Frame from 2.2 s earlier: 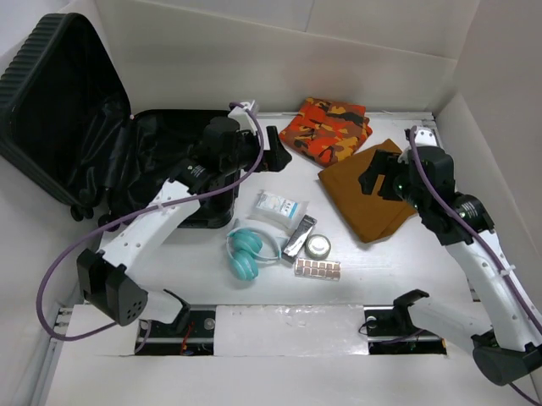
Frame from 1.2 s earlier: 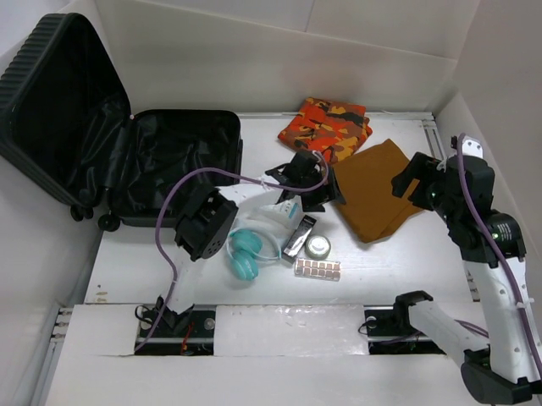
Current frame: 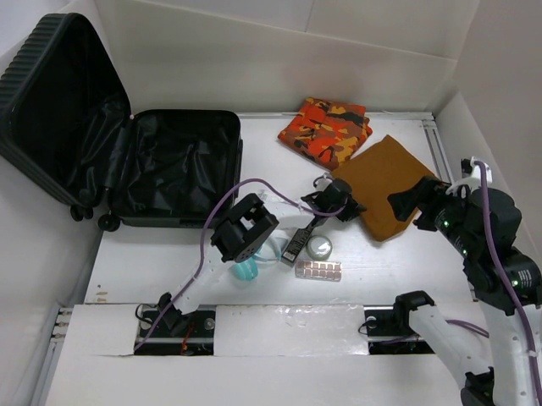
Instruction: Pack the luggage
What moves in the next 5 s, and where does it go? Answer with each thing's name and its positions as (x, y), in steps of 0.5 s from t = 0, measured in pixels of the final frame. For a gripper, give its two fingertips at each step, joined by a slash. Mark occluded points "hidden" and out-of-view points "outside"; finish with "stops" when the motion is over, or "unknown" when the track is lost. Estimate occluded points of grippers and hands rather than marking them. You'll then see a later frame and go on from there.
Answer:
folded brown cloth: (384, 186) (333, 151) (253, 99) (169, 137) (180, 170) (175, 176) stops
orange camouflage cloth: (326, 131) (325, 132) (324, 134) (324, 134) (324, 134) (324, 134) (324, 134) (325, 133) (326, 128) (270, 114) (184, 127)
robot's left gripper: (362, 211)/(364, 208) (376, 168)/(379, 167) (234, 77)/(235, 76) (175, 173)/(176, 171) (168, 203)/(179, 177) (266, 107)/(294, 90) (308, 166)/(324, 149) (316, 163)/(322, 146) (314, 152)/(315, 150) (266, 94)/(267, 91) (167, 134)/(168, 131)
robot's right gripper: (391, 194)/(416, 199) (402, 175)/(428, 181) (399, 170)/(426, 176) (387, 180)/(412, 185) (376, 181)/(400, 185) (368, 183)/(392, 187) (373, 181)/(398, 187) (377, 183)/(403, 189) (379, 182)/(404, 188) (375, 175)/(401, 181) (365, 172)/(390, 177)

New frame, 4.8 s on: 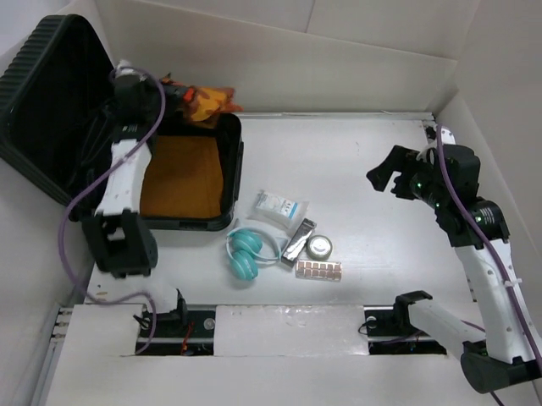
orange camouflage cloth: (198, 101) (166, 160) (165, 164) (165, 167) (164, 168) stops
teal cat-ear headphones: (252, 250) (252, 250) (252, 250) (252, 250) (252, 247) (253, 238) (247, 212) (217, 127) (210, 148) stops
robot's left gripper: (187, 90)/(188, 88) (178, 182)/(179, 179) (165, 155)/(186, 130) (221, 223)/(252, 215) (215, 266)/(236, 257) (227, 251)/(231, 249) (236, 205)/(239, 203) (188, 145)/(190, 142) (166, 159)/(188, 138) (212, 192)/(239, 180) (215, 193)/(242, 182)
robot's right gripper: (369, 172)/(394, 177) (361, 172)/(386, 176) (349, 182)/(372, 185) (311, 227)/(331, 224) (303, 234)/(317, 231) (305, 232)/(317, 230) (305, 229)/(323, 225) (307, 222)/(326, 219) (311, 221)/(332, 217) (297, 234)/(316, 231) (283, 239)/(303, 238)

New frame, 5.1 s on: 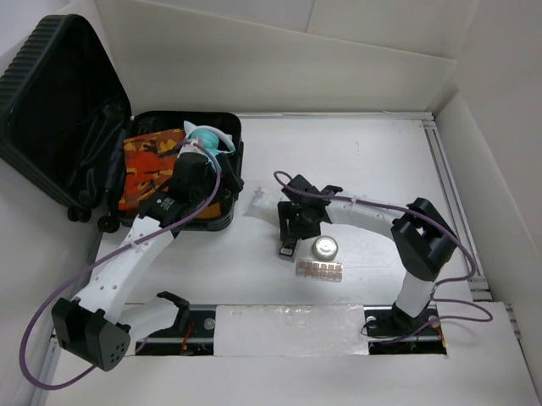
slim black box: (292, 237) (271, 210) (213, 162) (170, 193) stops
white plastic packet with blue label: (273, 207) (268, 204) (268, 204) (267, 203) (263, 199) (247, 168) (197, 170) (146, 172) stops
small round jar with silver lid: (324, 249) (324, 249) (324, 249) (324, 249) (324, 249) (324, 249) (324, 249) (324, 249) (324, 249) (319, 242) (289, 218)
robot's left gripper: (215, 193)/(242, 182) (189, 148)/(219, 135) (165, 121)/(195, 103) (192, 163)/(221, 150) (189, 161)/(218, 148) (166, 130)/(195, 113) (187, 150)/(216, 137) (288, 214)/(317, 223) (316, 235)/(342, 252) (316, 239)/(333, 251) (286, 190)/(309, 196)
robot's right gripper: (283, 238)/(303, 237) (297, 227)/(309, 227) (195, 158)/(220, 155) (280, 183)/(306, 182) (270, 207)/(276, 205) (254, 160)/(254, 160) (258, 176)/(279, 178) (353, 180)/(377, 191) (384, 206)/(410, 223) (376, 229)/(401, 243) (354, 247)/(379, 256)

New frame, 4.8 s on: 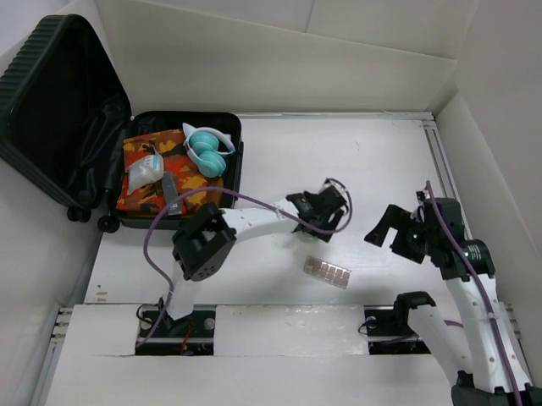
small round jar with silver lid: (310, 230) (253, 198) (197, 167) (185, 148) (183, 146) (187, 170) (184, 171) stops
eyeshadow palette: (327, 272) (327, 272) (327, 272) (327, 272) (324, 264) (299, 228) (237, 192) (218, 186) (210, 188) stops
robot's left gripper: (304, 222)/(324, 234) (243, 152)/(268, 149) (185, 166)/(207, 155) (169, 145)/(191, 131) (170, 146)/(191, 131) (156, 155)/(183, 135) (146, 88)/(172, 63) (123, 94)/(153, 64) (89, 161)/(113, 133) (43, 193)/(62, 163) (32, 169)/(44, 150)
robot's right gripper: (366, 238)/(391, 249) (322, 265)/(348, 259) (307, 270)/(330, 255) (303, 274)/(325, 259) (308, 262)/(323, 255) (288, 218)/(303, 212) (221, 164)/(234, 160) (198, 159)/(218, 161) (263, 204)/(282, 199) (274, 229)/(289, 215) (271, 235)/(286, 221)

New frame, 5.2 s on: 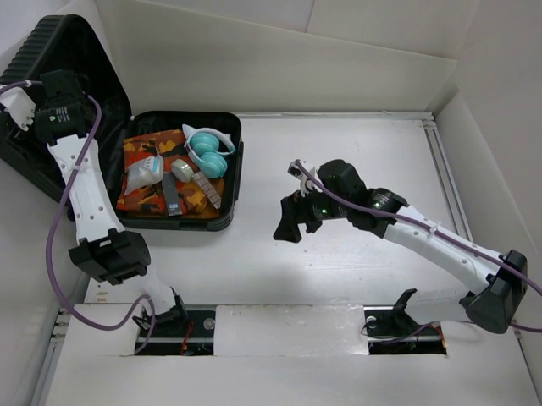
black hard-shell suitcase: (114, 137) (122, 138) (156, 145) (171, 159) (172, 159) (182, 159) (254, 170) (293, 177) (293, 180) (294, 180) (286, 170)
robot's left gripper: (30, 167)/(40, 152) (24, 176)/(30, 165) (197, 176)/(200, 174) (178, 195)/(207, 171) (93, 126)/(94, 122) (114, 143)/(116, 140) (212, 128)/(215, 126) (242, 130)/(249, 128) (238, 252)/(242, 251) (245, 239)/(251, 236) (209, 117)/(220, 109)
robot's right gripper: (274, 235)/(290, 221) (278, 235)/(294, 223) (281, 228)/(298, 217) (273, 200)/(294, 197) (281, 196)/(281, 196) (298, 199)/(298, 199) (326, 137)/(333, 140) (348, 104)/(355, 108) (322, 119)/(328, 123) (340, 135)/(343, 137) (318, 216)/(323, 216)

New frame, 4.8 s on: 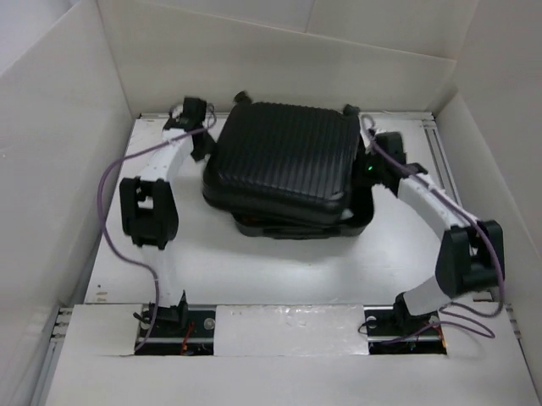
black hard-shell suitcase: (289, 169) (279, 173) (269, 176) (272, 173) (275, 170) (270, 170) (266, 171) (267, 171) (257, 168) (252, 167) (251, 166)
robot's left gripper: (209, 159)/(217, 154) (183, 131)/(203, 118) (198, 224)/(203, 220) (201, 188)/(206, 183) (193, 143)/(202, 134) (187, 202)/(202, 189) (187, 182)/(207, 167) (195, 212)/(217, 203) (221, 233)/(237, 224) (228, 226)/(236, 223) (229, 227)/(237, 223)
robot's right gripper: (345, 179)/(347, 179) (337, 150)/(350, 152) (348, 142)/(350, 143) (337, 166)/(338, 167) (353, 145)/(353, 145) (336, 191)/(337, 191) (338, 198)/(359, 204) (366, 200)/(367, 201) (318, 220)/(319, 220) (313, 225)/(320, 224) (304, 219)/(314, 214)

